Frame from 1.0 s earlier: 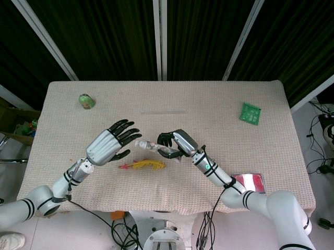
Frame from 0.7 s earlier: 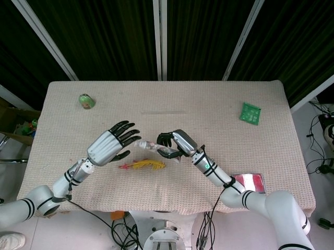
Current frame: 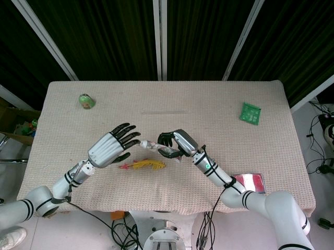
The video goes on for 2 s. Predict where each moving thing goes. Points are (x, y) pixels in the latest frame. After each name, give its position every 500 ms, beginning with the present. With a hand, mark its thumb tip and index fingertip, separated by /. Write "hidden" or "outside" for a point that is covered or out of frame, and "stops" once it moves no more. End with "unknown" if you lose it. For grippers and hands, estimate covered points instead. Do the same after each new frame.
patterned toothpaste tube with white cap: (160, 149) (159, 148) (160, 148) (163, 148) (173, 147)
left robot hand: (130, 154)/(140, 142) (125, 153)/(134, 141) (128, 155)/(136, 144) (125, 154)/(132, 143) (120, 152)/(128, 141)
right robot hand: (159, 150)/(159, 144) (160, 149)/(161, 143) (159, 149)/(160, 143) (164, 149)/(165, 143) (172, 148)/(173, 143)

